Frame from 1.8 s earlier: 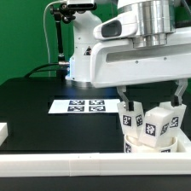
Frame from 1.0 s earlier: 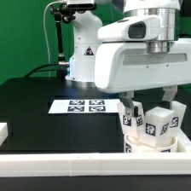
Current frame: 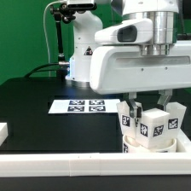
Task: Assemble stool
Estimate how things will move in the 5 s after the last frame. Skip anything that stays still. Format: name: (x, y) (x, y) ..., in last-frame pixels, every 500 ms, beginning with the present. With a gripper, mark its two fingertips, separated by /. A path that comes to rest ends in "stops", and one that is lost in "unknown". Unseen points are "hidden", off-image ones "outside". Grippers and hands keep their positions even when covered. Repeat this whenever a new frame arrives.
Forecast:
white stool leg: (170, 123) (171, 123) (170, 123) (167, 122) (167, 122) (167, 122) (166, 121) (165, 121) stops
gripper: (139, 117)/(156, 115) (138, 117)/(157, 116) (146, 115)/(165, 117) (152, 114)/(167, 117) (155, 114)/(166, 117) (161, 114)/(164, 118) (167, 114)/(162, 118) (168, 107)/(160, 114) (162, 104)/(163, 109) (152, 102)/(176, 106) (146, 104)/(179, 104)

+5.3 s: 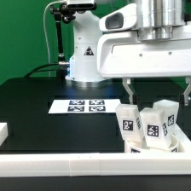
white stool leg: (155, 129) (155, 129) (155, 129) (155, 129) (155, 129) (155, 129) (155, 130) (153, 130) (148, 131) (144, 132) (145, 131)
white stool leg: (130, 124) (130, 124) (130, 124) (130, 124) (130, 124) (130, 124) (128, 124) (127, 124) (124, 123) (122, 122) (125, 122)
round white stool seat: (152, 145) (152, 145) (152, 145) (152, 145) (152, 145) (151, 145) (150, 146) (149, 146) (145, 145) (143, 145) (145, 145)
gripper: (141, 104)/(180, 104) (134, 105)/(173, 104) (138, 108)/(169, 103) (143, 111)/(168, 105) (146, 114)/(169, 107) (142, 120)/(165, 113) (148, 122)/(161, 118) (146, 121)/(161, 118) (139, 121)/(158, 120) (136, 120)/(156, 122) (138, 120)/(155, 123)

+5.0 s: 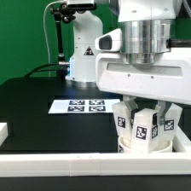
white stool leg: (145, 131) (150, 132) (155, 132) (159, 132) (164, 132) stops
white stool leg: (125, 122) (127, 122) (129, 122) (130, 123) stops
round white stool seat: (145, 145) (147, 145) (149, 145) (151, 145) stops
gripper: (138, 120)/(155, 123) (145, 120)/(156, 124) (150, 120)/(156, 125) (157, 120)/(157, 125) (169, 120)/(163, 124) (171, 115)/(164, 123) (170, 106)/(165, 115) (157, 104)/(175, 112) (150, 105)/(179, 111) (148, 109)/(189, 109) (144, 112)/(183, 108)

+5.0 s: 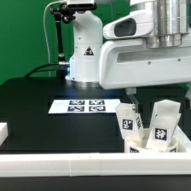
white stool leg: (163, 132) (163, 132) (163, 132) (163, 132) (163, 132) (161, 133) (159, 134) (157, 134) (152, 134) (146, 133) (145, 132)
white stool leg: (130, 124) (130, 124) (130, 124) (130, 124) (130, 124) (129, 123) (131, 122) (133, 121) (134, 121) (136, 120) (137, 120)
white stool leg: (165, 121) (165, 121) (165, 121) (165, 121) (165, 121) (166, 122) (170, 123) (173, 123) (173, 123) (174, 125) (175, 125)
gripper: (144, 112)/(183, 108) (149, 113)/(179, 108) (148, 115)/(171, 108) (152, 118)/(169, 111) (149, 125)/(167, 118) (152, 123)/(163, 120) (149, 123)/(164, 120) (146, 122)/(166, 122) (143, 122)/(164, 124) (137, 121)/(160, 124) (129, 110)/(164, 114)

